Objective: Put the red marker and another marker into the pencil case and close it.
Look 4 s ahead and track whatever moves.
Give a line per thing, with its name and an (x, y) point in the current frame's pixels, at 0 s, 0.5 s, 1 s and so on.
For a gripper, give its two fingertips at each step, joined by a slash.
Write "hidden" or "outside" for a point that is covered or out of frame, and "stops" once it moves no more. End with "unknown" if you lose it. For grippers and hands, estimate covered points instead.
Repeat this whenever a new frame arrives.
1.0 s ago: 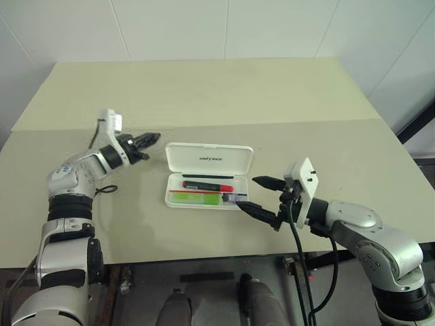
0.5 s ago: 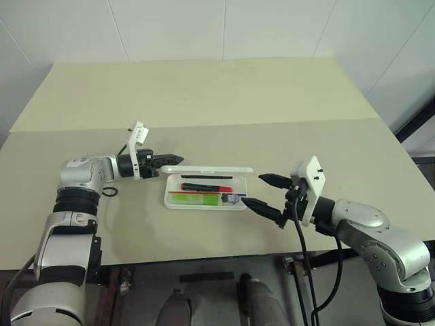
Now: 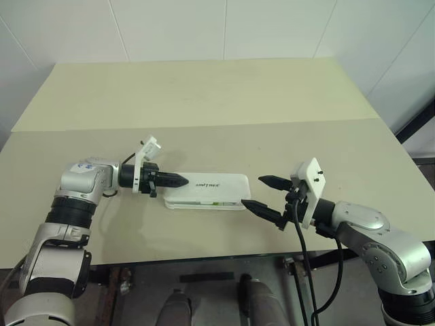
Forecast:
left gripper: (189, 181)/(186, 183) (194, 189)/(192, 191) (199, 193)/(197, 195) (205, 197)/(203, 199) (207, 188)/(205, 191) (209, 180)/(207, 182) (215, 158)/(213, 160) (200, 120)/(213, 136) (184, 127)/(190, 160)
right gripper: (258, 178)/(241, 201) (259, 177)/(241, 200) (259, 177)/(241, 199) (259, 175)/(241, 198) (260, 174)/(242, 196) (261, 173)/(243, 195) (262, 171)/(243, 194) (263, 176)/(245, 198) (276, 177)/(262, 200)

